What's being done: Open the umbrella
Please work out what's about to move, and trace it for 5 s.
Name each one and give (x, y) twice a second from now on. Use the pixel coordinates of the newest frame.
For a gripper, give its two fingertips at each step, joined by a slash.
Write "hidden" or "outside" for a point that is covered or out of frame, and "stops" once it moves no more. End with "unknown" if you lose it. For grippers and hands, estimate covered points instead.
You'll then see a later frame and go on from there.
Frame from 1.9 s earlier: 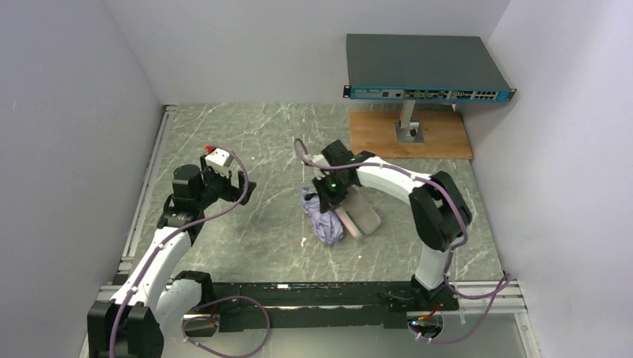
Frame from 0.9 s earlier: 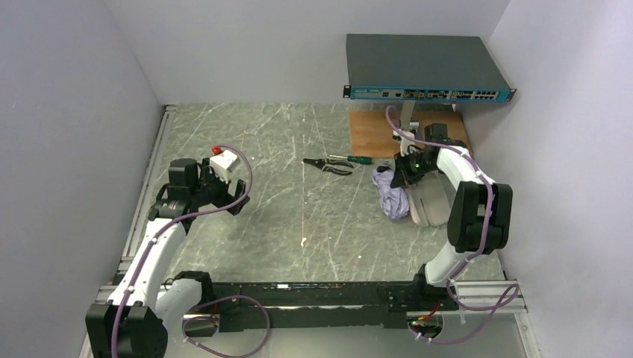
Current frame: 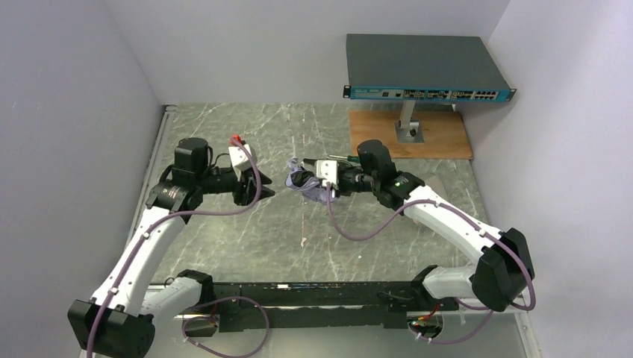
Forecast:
lavender folding umbrella with black lining: (313, 185) (309, 179) (306, 183) (305, 185) (309, 194) (311, 209) (311, 216) (311, 212) (313, 210) (315, 215) (319, 213)
robot's left gripper: (271, 182)/(274, 192) (275, 174)/(282, 180) (280, 168)/(284, 171) (269, 164)/(269, 164) (241, 151)/(251, 157) (259, 192)/(258, 219) (251, 186)/(252, 215) (252, 190)/(253, 218) (267, 205)/(264, 225) (270, 205)/(267, 218) (252, 198)/(251, 208)
robot's right gripper: (317, 183)/(317, 182) (311, 178)/(311, 177) (305, 184)/(305, 183) (309, 185)/(309, 184) (318, 198)/(318, 198) (315, 205)/(315, 204) (318, 220)/(319, 197) (319, 225)/(322, 202) (322, 216)/(323, 210) (323, 222)/(323, 215) (334, 222)/(335, 215)

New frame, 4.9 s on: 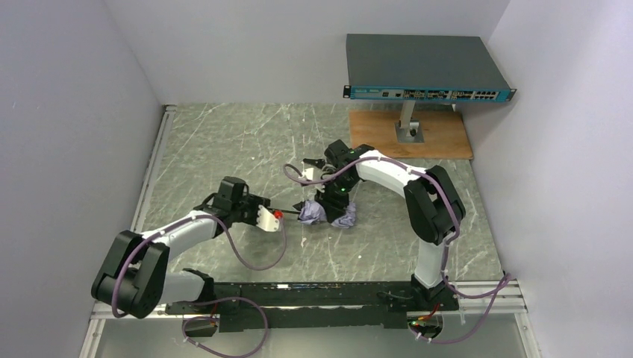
lavender folding umbrella with black lining: (318, 213) (325, 215) (330, 215) (313, 187) (286, 139) (258, 137) (255, 139) (252, 139) (247, 135) stops
robot's left gripper: (259, 199)/(258, 210) (217, 197)/(217, 205) (219, 192)/(218, 208) (226, 149)/(237, 173) (235, 151)/(250, 164) (254, 142)/(264, 152) (258, 136)/(267, 139) (262, 134)/(264, 134) (255, 130)/(258, 129) stops
robot's right gripper: (330, 221)/(330, 214) (351, 226)/(350, 218) (353, 224)/(353, 217) (332, 203)/(334, 199) (299, 166)/(302, 164) (275, 164)/(276, 160) (271, 167)/(273, 161) (277, 160)/(281, 148) (272, 151)/(277, 135) (272, 163)/(276, 148) (271, 159)/(274, 148)

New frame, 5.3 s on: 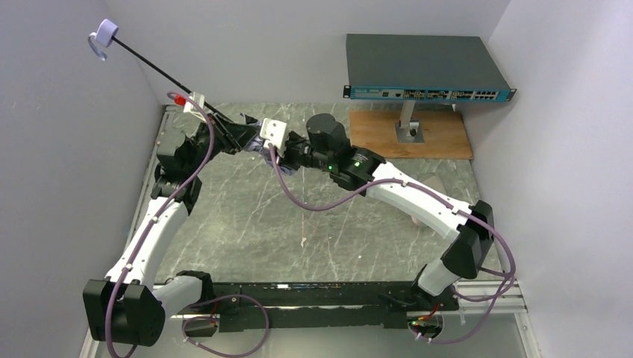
lavender folding umbrella with black lining: (245, 133) (246, 132) (246, 129) (244, 123) (241, 122) (255, 140) (268, 157) (277, 156) (281, 146) (290, 119) (285, 142)
robot's left gripper: (257, 127)/(260, 127) (256, 128)/(259, 127) (250, 123)/(252, 120) (247, 114)/(249, 112) (244, 110)/(247, 108) (256, 122)/(260, 125) (276, 146)/(279, 151) (267, 143)/(279, 167) (247, 127)/(258, 145) (235, 116)/(253, 136) (250, 132)/(263, 159)
robot's right gripper: (264, 155)/(267, 146) (263, 150)/(263, 150) (255, 152)/(255, 152) (244, 160)/(244, 160) (250, 172)/(250, 146) (273, 109)/(287, 90) (251, 112)/(259, 95) (250, 114)/(250, 113) (255, 138)/(256, 137) (265, 90)/(266, 88) (272, 84)/(274, 83)

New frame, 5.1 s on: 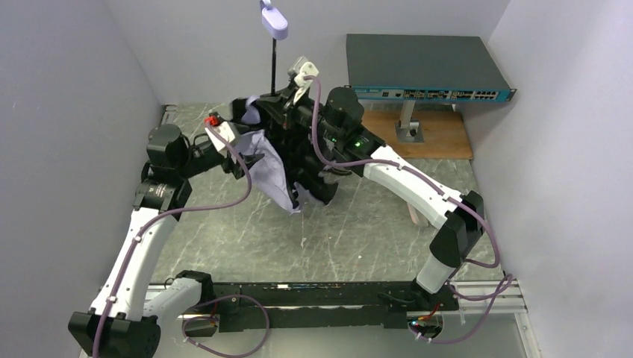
lavender folding umbrella with black lining: (284, 148) (285, 159) (286, 159) (279, 168) (269, 180) (267, 181) (267, 177) (266, 172) (265, 167) (265, 161) (263, 161)
robot's left gripper: (249, 129)/(264, 154) (244, 146)/(245, 148) (212, 187)/(212, 187) (211, 135)/(229, 156) (225, 133)/(228, 136) (203, 116)/(224, 134) (193, 112)/(220, 126) (180, 92)/(210, 106) (232, 130)/(245, 146) (245, 126)/(252, 135) (252, 124)/(258, 133)
robot's right gripper: (259, 98)/(260, 96) (261, 104)/(262, 103) (274, 97)/(275, 95) (263, 113)/(264, 112) (248, 128)/(249, 127) (249, 125)/(250, 123) (262, 88)/(263, 88) (252, 68)/(254, 67) (242, 89)/(243, 88) (232, 98)/(233, 97) (231, 98)/(232, 97)

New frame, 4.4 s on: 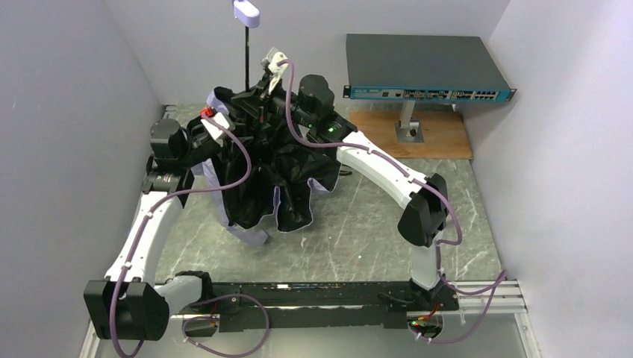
lavender folding umbrella with black lining: (265, 161) (264, 160) (259, 163) (249, 165) (247, 164) (243, 169) (217, 164) (208, 170) (203, 161) (209, 163) (215, 163)

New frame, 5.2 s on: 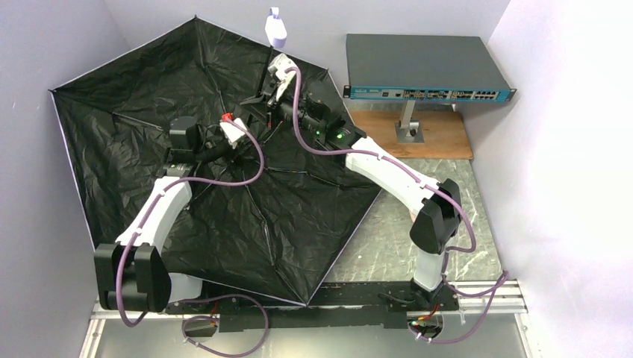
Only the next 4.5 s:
lavender folding umbrella with black lining: (217, 162) (217, 162) (217, 161) (207, 163) (192, 159) (174, 133) (156, 108) (146, 91) (153, 92) (171, 96)
robot's left gripper: (249, 136)/(252, 139) (249, 140)/(251, 144) (249, 140)/(251, 144) (250, 147)/(252, 150) (235, 139)/(236, 141) (217, 107)/(218, 109) (206, 90)/(207, 93) (203, 84)/(203, 86) (195, 74)/(194, 76) (203, 75)/(202, 77)
robot's right gripper: (241, 103)/(242, 102) (240, 101)/(241, 100) (242, 97)/(243, 96) (249, 113)/(252, 110) (272, 142)/(287, 117) (345, 142)/(364, 114) (327, 91)/(341, 73) (281, 159)/(288, 137) (292, 174)/(296, 163) (310, 181)/(310, 181)

